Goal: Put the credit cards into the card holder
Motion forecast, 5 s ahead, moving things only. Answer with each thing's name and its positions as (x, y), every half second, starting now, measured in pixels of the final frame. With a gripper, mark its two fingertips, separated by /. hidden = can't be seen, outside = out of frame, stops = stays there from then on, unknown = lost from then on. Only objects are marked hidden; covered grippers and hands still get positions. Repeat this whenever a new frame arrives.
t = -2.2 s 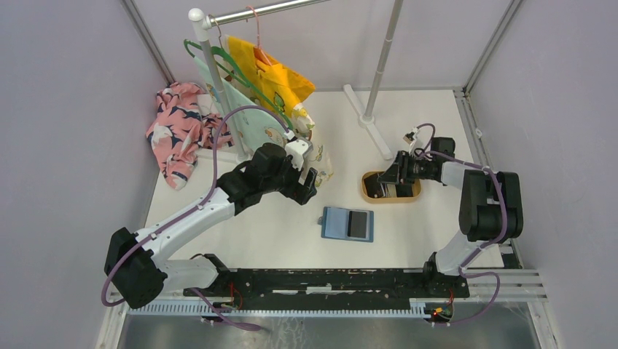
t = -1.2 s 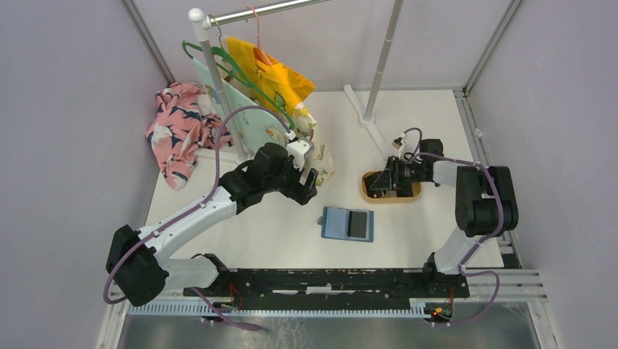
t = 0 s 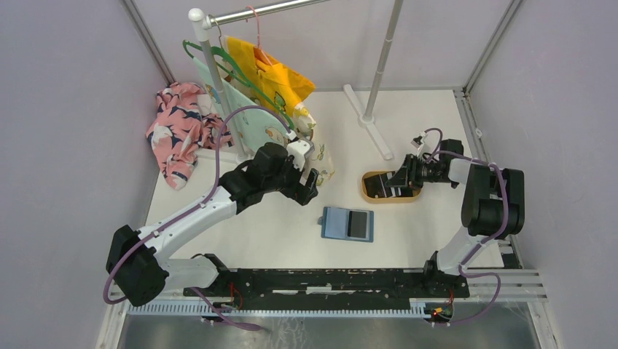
silver card with black stripe: (392, 184) (397, 181) (407, 176) (394, 176) (365, 185) (358, 192) (358, 195) (357, 197) (352, 209) (345, 222) (344, 221)
robot's left gripper: (297, 179)/(316, 192) (297, 178)/(316, 192) (297, 178)/(316, 192) (310, 188)/(324, 200) (318, 208)/(327, 225) (335, 210)/(342, 227) (350, 205)/(356, 219) (362, 209)/(362, 209) (352, 226)/(352, 226) (339, 234)/(339, 234) (339, 233)/(339, 233)
robot's right gripper: (386, 183)/(390, 185) (393, 183)/(395, 184) (407, 174)/(407, 174) (393, 177)/(393, 177) (360, 188)/(360, 188) (358, 191)/(358, 191) (357, 194)/(357, 194) (356, 197)/(356, 196) (358, 207)/(358, 185) (359, 219)/(358, 205) (353, 219)/(353, 216)

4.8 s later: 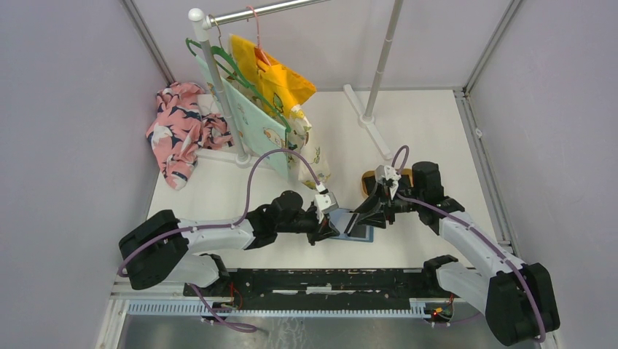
silver card with black stripe: (345, 222) (344, 221) (355, 213) (358, 217) (358, 223) (357, 224) (353, 226) (351, 225) (350, 224) (347, 224) (344, 224)
robot's left gripper: (339, 233)/(339, 233) (338, 230)/(338, 231) (326, 220)/(332, 231) (332, 228)/(335, 230) (329, 225)/(329, 225) stops
robot's right gripper: (355, 222)/(354, 212) (353, 217)/(353, 217) (362, 205)/(362, 205) (365, 208)/(365, 208) (366, 213)/(366, 213) (365, 215)/(365, 215) (361, 216)/(361, 216) (358, 215)/(358, 215) (357, 214)/(357, 214) (354, 215)/(354, 215) (350, 214)/(350, 214)

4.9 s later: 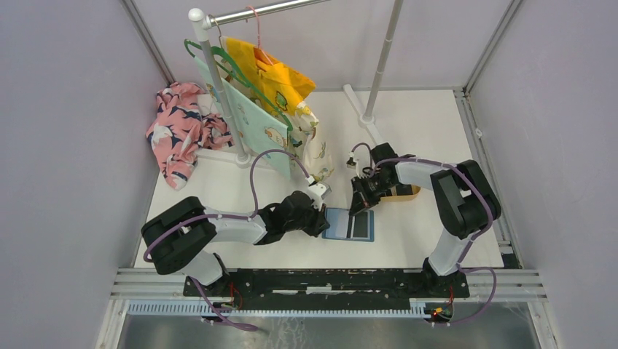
robot's left gripper: (329, 225)/(329, 225) (332, 215)/(336, 218) (355, 226)/(357, 227) (358, 221)/(362, 223) (353, 217)/(361, 221) (348, 216)/(356, 220) (344, 220)/(351, 225) (331, 224)/(337, 228) (320, 221)/(322, 222) (326, 222)/(329, 223) (323, 224)/(329, 226)
robot's right gripper: (351, 214)/(351, 214) (349, 214)/(349, 214) (349, 214)/(349, 214) (348, 214)/(349, 214) (347, 213)/(348, 213) (345, 211)/(349, 209) (347, 211)/(352, 207) (350, 206)/(353, 201) (345, 224)/(345, 224) stops

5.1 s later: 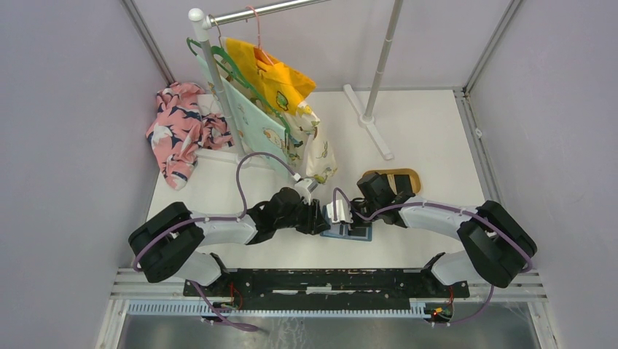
silver card with black stripe: (335, 224) (335, 224) (335, 224) (335, 224) (337, 224) (339, 223) (352, 223) (359, 223) stops
robot's left gripper: (323, 224)/(329, 226) (325, 224)/(332, 226) (328, 223)/(335, 226) (332, 227)/(338, 229) (335, 227)/(341, 229) (342, 226)/(348, 229) (360, 234)/(367, 239) (349, 219)/(356, 226) (322, 201)/(340, 216) (321, 208)/(338, 222) (321, 209)/(338, 222)
robot's right gripper: (344, 221)/(344, 221) (344, 221)/(344, 221) (344, 221)/(344, 221) (344, 221)/(344, 221) (348, 220)/(347, 216) (359, 208)/(359, 203) (373, 192)/(375, 186) (380, 184)/(391, 164) (377, 177)/(390, 170) (378, 179)/(391, 178) (374, 177)/(384, 179)

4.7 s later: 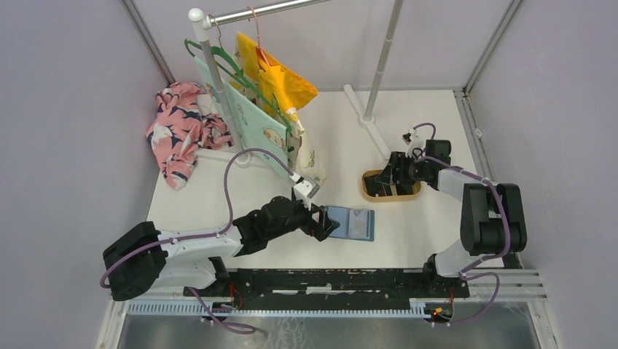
black card: (376, 186) (376, 186) (376, 186) (376, 186) (378, 184) (385, 182) (391, 179) (394, 176) (384, 177) (370, 190) (357, 204)
robot's left gripper: (321, 209)/(338, 222) (321, 209)/(338, 222) (321, 210)/(338, 223) (321, 211)/(338, 224) (321, 211)/(338, 225) (321, 210)/(338, 224) (321, 209)/(338, 223) (321, 210)/(338, 223) (333, 214)/(345, 224) (336, 210)/(343, 215) (338, 207)/(341, 209)
robot's right gripper: (377, 179)/(389, 179) (372, 177)/(381, 180) (369, 179)/(376, 182) (365, 185)/(373, 187) (369, 184)/(376, 186) (378, 182)/(383, 184) (386, 182)/(386, 182) (399, 175)/(399, 175) (385, 178)/(385, 178) (354, 199)/(354, 199) (348, 209)/(348, 209)

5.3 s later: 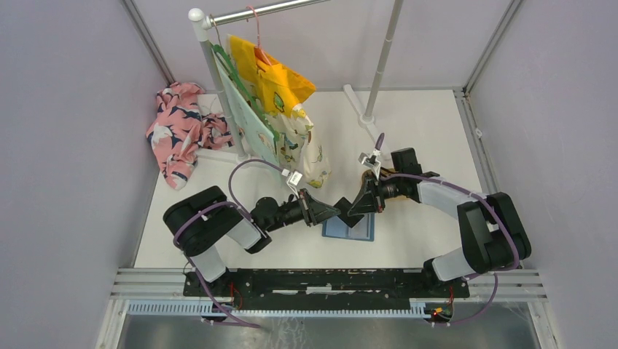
black card: (349, 212) (334, 215) (330, 222) (332, 225) (336, 226) (339, 227) (340, 227) stops
robot's left gripper: (341, 211)/(341, 211) (329, 213)/(329, 213) (323, 222)/(323, 222) (327, 225)/(327, 225) (330, 223)/(330, 223) stops
robot's right gripper: (347, 212)/(347, 212) (355, 214)/(352, 199) (361, 247)/(360, 246) (364, 247)/(363, 246) (369, 233)/(368, 232) (368, 237)/(367, 236) (368, 235)/(367, 234) (362, 224)/(362, 223) stops

